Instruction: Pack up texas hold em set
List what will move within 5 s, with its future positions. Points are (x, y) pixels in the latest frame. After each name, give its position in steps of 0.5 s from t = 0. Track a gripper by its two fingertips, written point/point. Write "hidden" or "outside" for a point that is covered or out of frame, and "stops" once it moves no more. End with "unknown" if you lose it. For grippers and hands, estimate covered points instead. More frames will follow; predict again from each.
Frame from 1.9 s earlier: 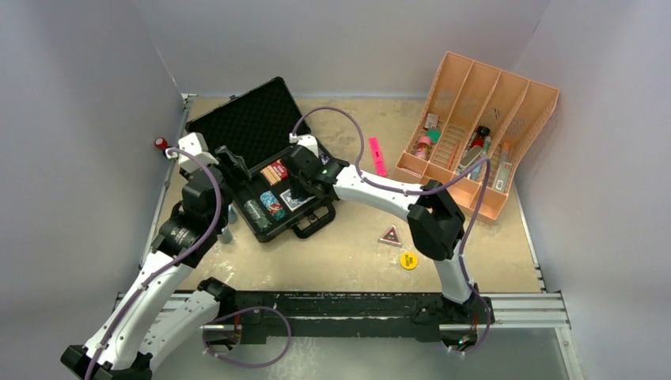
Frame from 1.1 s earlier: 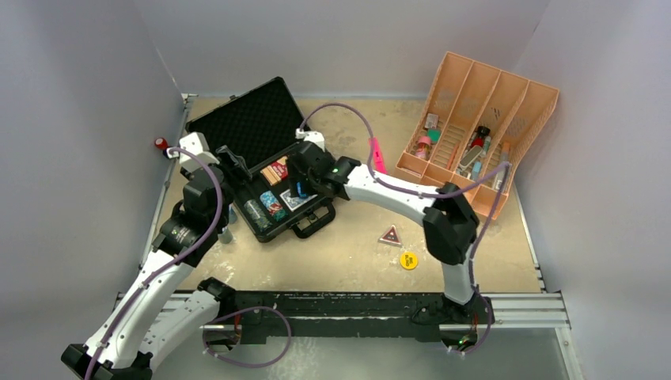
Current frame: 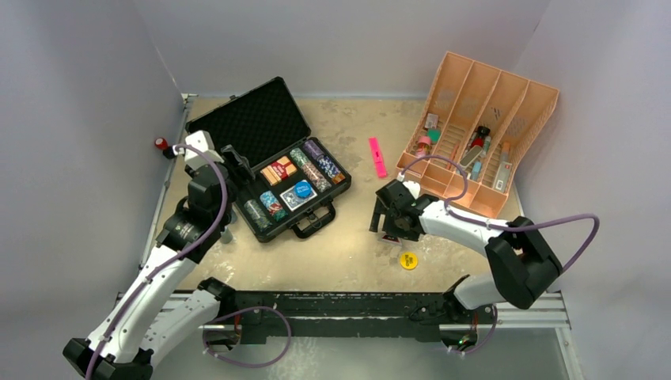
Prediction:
dark red triangular marker: (390, 237) (390, 237) (390, 237) hidden hidden hidden hidden hidden (279, 170) stops
robot's left gripper: (223, 167)/(244, 158) (221, 167)/(242, 159) (221, 169)/(241, 160) (221, 169)/(241, 160) (218, 169)/(239, 160) (200, 169)/(219, 157) (197, 169)/(217, 157) (198, 169)/(218, 157) (198, 169)/(217, 157) (205, 167)/(224, 156) (208, 167)/(228, 157)
robot's right gripper: (375, 229)/(402, 235) (375, 234)/(401, 237) (374, 237)/(394, 238) (374, 235)/(393, 237) (347, 195)/(366, 196) (288, 154)/(307, 150) (266, 172)/(283, 164) (268, 177)/(286, 168) (267, 172)/(288, 163) (324, 178)/(353, 176) (390, 224)/(417, 237)

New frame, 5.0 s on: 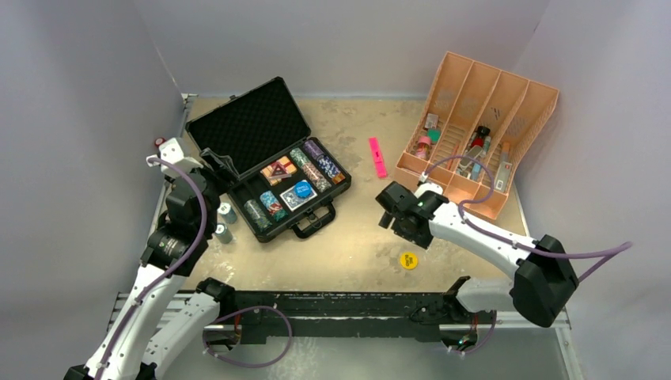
yellow round button: (409, 260) (409, 260) (408, 260) (403, 252) (389, 227) (375, 201) (335, 176) (290, 162) (270, 157) hidden hidden
robot's right gripper: (390, 225)/(418, 239) (394, 246)/(415, 267) (401, 254)/(412, 265) (398, 249)/(412, 264) (398, 246)/(411, 257) (380, 213)/(395, 220) (301, 156)/(318, 156) (274, 161)/(290, 156) (269, 164)/(288, 156) (266, 164)/(287, 151) (263, 162)/(280, 151)

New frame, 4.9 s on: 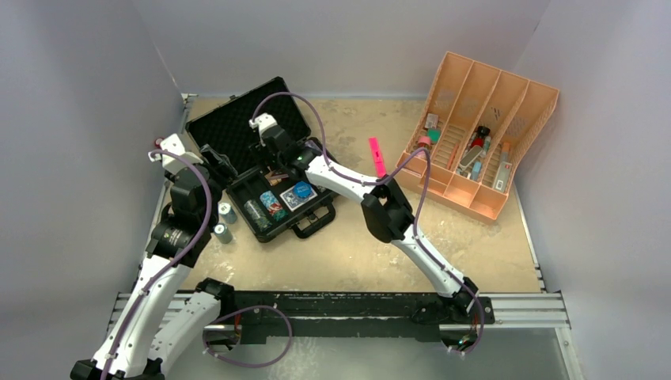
robot's right gripper: (263, 162)/(280, 151) (264, 159)/(278, 151) (264, 158)/(277, 151) (262, 143)/(279, 135) (261, 152)/(282, 141) (262, 159)/(279, 149) (264, 158)/(276, 150) (264, 153)/(277, 146) (259, 146)/(274, 139) (264, 167)/(281, 159) (258, 165)/(278, 153)

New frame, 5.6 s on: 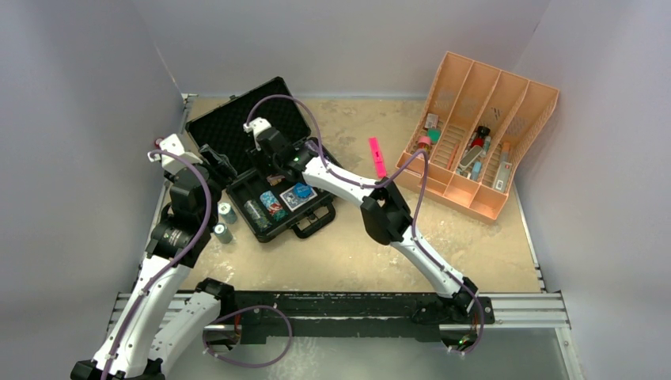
green poker chip stack: (223, 233) (223, 233) (223, 233) (223, 233) (223, 233) (223, 233) (223, 233) (223, 233) (223, 233) (224, 232) (231, 220)
robot's left gripper: (204, 167)/(223, 156) (204, 167)/(223, 156) (204, 167)/(223, 156) (204, 167)/(223, 156) (204, 167)/(223, 156) (204, 167)/(223, 156) (206, 168)/(226, 156) (210, 195)/(235, 181) (211, 234)/(231, 217) (216, 236)/(225, 228) (222, 223)/(234, 214)
robot's right gripper: (260, 168)/(273, 159) (259, 163)/(271, 155) (260, 153)/(273, 145) (266, 165)/(278, 159) (268, 169)/(282, 162) (269, 175)/(284, 167) (266, 175)/(287, 164) (285, 171)/(307, 163) (294, 197)/(313, 190) stops

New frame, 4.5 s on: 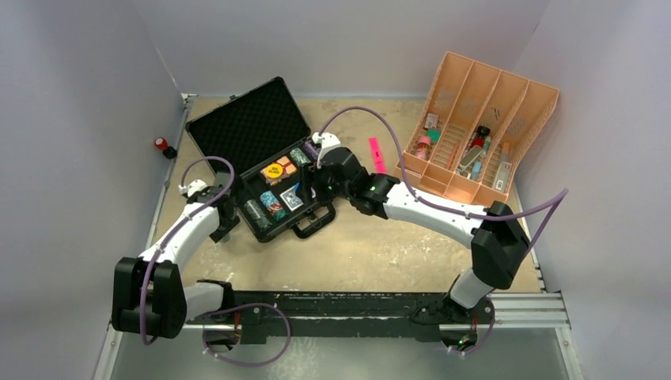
green poker chip stack: (223, 233) (229, 221) (269, 213) (274, 209) (278, 205) (279, 203) (279, 203) (276, 200) (258, 178) (241, 180) (239, 190)
robot's left gripper: (217, 236)/(225, 228) (220, 225)/(231, 216) (258, 211)/(268, 204) (266, 209)/(275, 201) (270, 208)/(278, 200) (271, 208)/(279, 200) (272, 206)/(279, 198) (256, 202)/(271, 188) (159, 170)/(182, 151) (162, 175)/(186, 156) (166, 178)/(190, 159)
robot's right gripper: (297, 192)/(315, 186) (296, 196)/(313, 186) (270, 205)/(276, 181) (275, 221)/(274, 198) (272, 217)/(272, 198) (271, 212)/(271, 195) (271, 212)/(271, 194) (270, 207)/(271, 194) (252, 184)/(260, 177) (240, 183)/(249, 178) (233, 193)/(243, 188)

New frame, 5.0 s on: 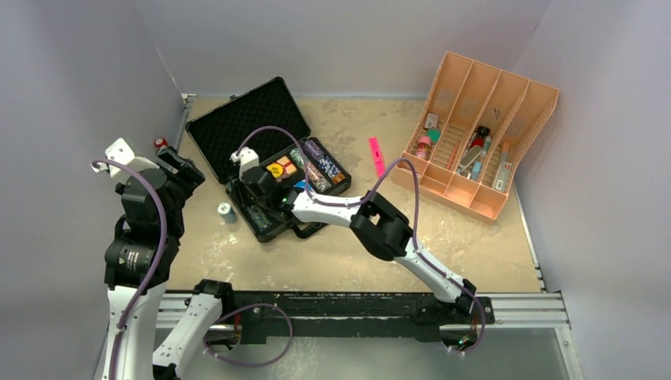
light blue poker chip stack: (226, 212) (226, 212) (226, 212) (226, 212) (226, 212) (226, 212) (226, 212) (227, 211) (240, 203) (276, 188) (287, 183)
robot's left gripper: (166, 178)/(190, 160) (168, 180)/(192, 162) (168, 180)/(192, 162) (170, 182)/(198, 161) (190, 201)/(217, 184) (211, 217)/(233, 203) (215, 216)/(230, 205) (218, 215)/(228, 208) (220, 196)/(232, 187) (265, 183)/(274, 176) (277, 180)/(284, 176)
robot's right gripper: (233, 193)/(242, 188) (235, 194)/(245, 190) (236, 196)/(247, 191) (223, 185)/(243, 175) (261, 195)/(280, 186) (264, 192)/(283, 184) (273, 187)/(291, 179) (292, 175)/(311, 169) (282, 191)/(296, 173) (275, 209)/(276, 178) (281, 197)/(284, 168)

